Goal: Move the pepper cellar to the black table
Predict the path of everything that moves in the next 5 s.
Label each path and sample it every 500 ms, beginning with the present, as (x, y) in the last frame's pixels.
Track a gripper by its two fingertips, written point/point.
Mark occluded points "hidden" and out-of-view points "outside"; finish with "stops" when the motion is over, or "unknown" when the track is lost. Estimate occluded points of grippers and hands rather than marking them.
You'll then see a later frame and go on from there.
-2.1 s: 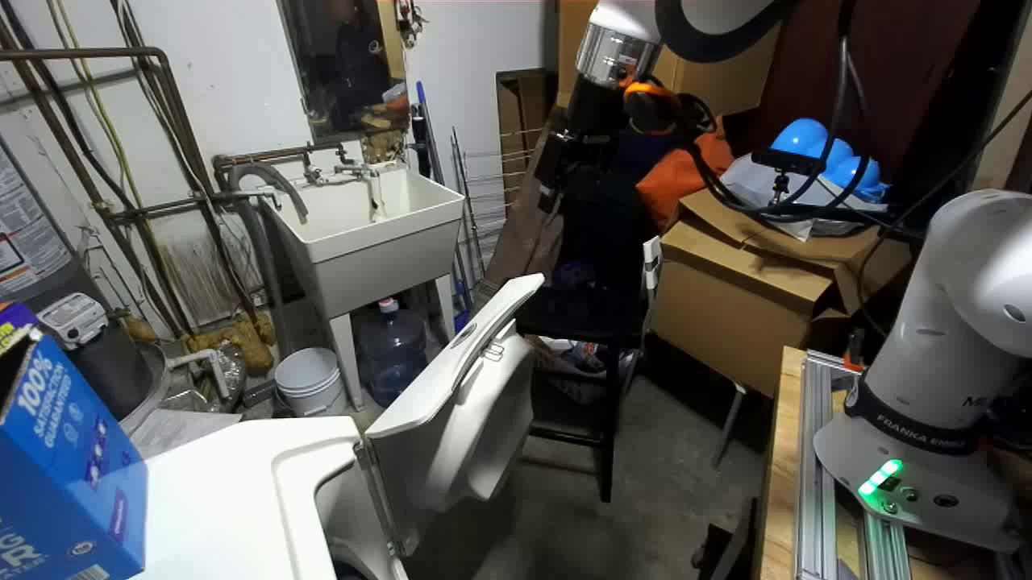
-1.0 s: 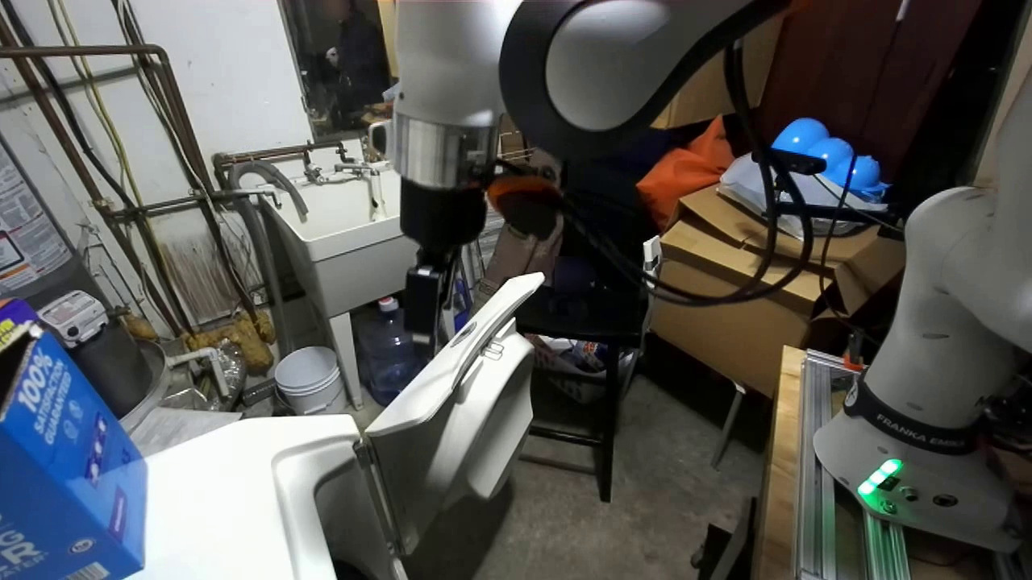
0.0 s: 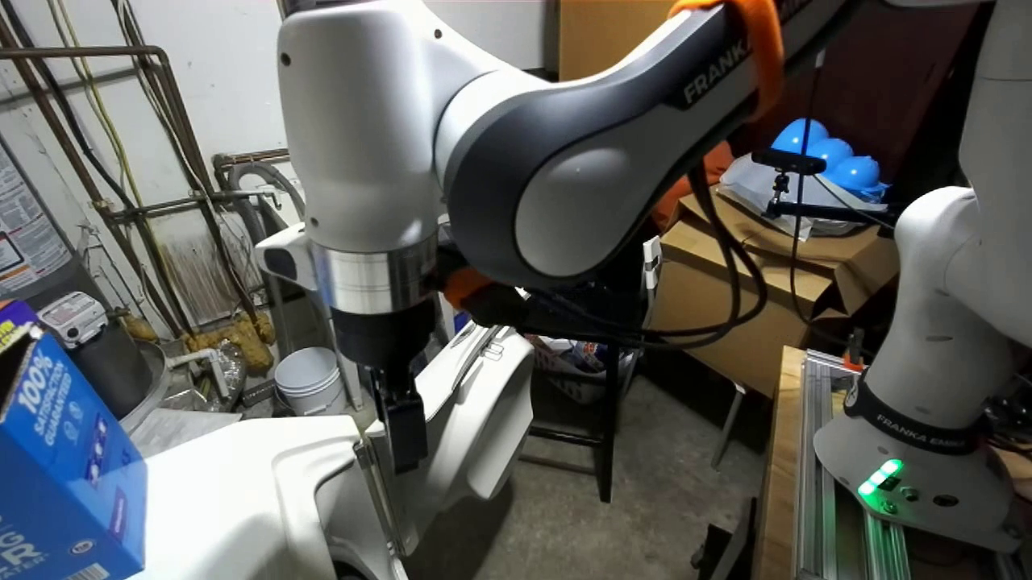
gripper: (386, 395)/(403, 462) (306, 436)/(346, 497) outside outside outside outside outside outside outside outside outside

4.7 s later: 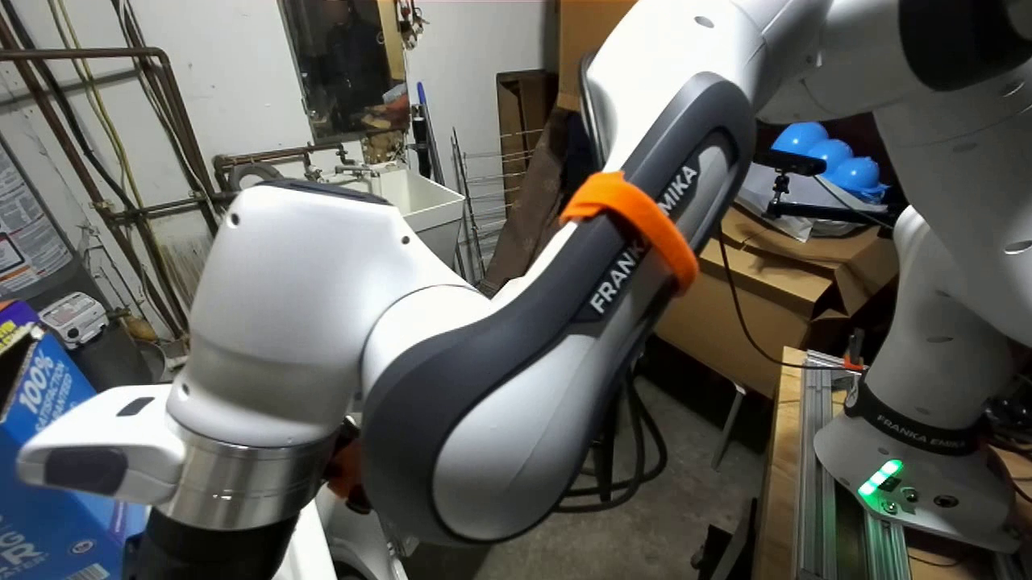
pepper cellar with silver top: hidden hidden (364, 435) (391, 395) (454, 334) (541, 285) (561, 285) (596, 271) (624, 259) (624, 255) (597, 266)
gripper: outside outside (311, 468)/(315, 503) (406, 365)/(404, 390) (445, 296)/(438, 313) (550, 271)/(539, 281) (570, 272)/(558, 280) (632, 256)/(617, 259) (633, 252)/(618, 253) (636, 244)/(620, 245) (604, 260)/(590, 261)

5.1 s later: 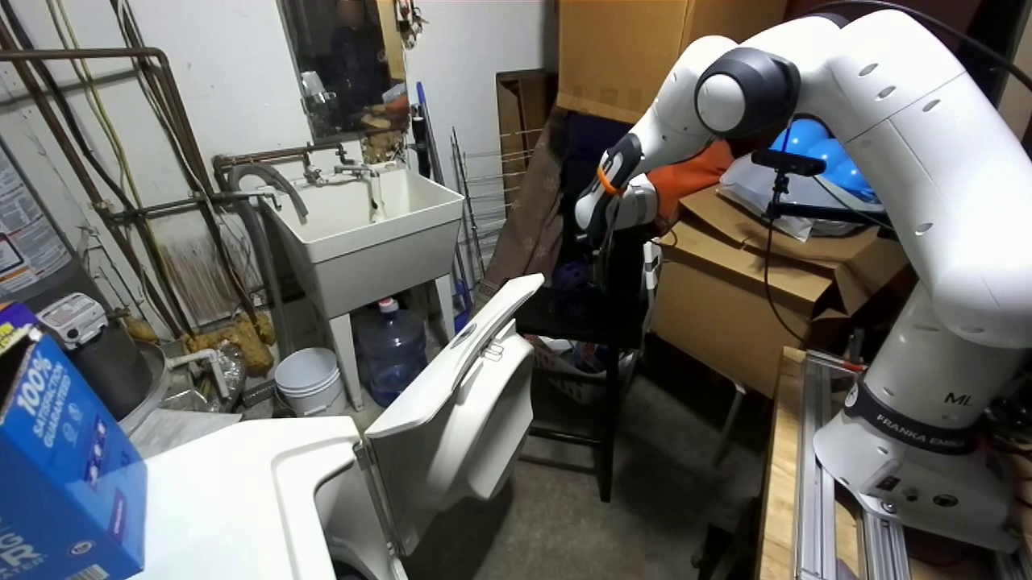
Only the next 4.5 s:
pepper cellar with silver top: (593, 267) (581, 267) (570, 274) (558, 283) (548, 291) stops
gripper: (603, 259)/(589, 260) (602, 258)/(587, 258) (579, 262)/(566, 265) (572, 259)/(559, 262) (552, 269)/(540, 273) (548, 283)/(536, 287) (550, 283)/(533, 289) (554, 278)/(528, 285) (555, 248)/(529, 256) (567, 204)/(540, 213)

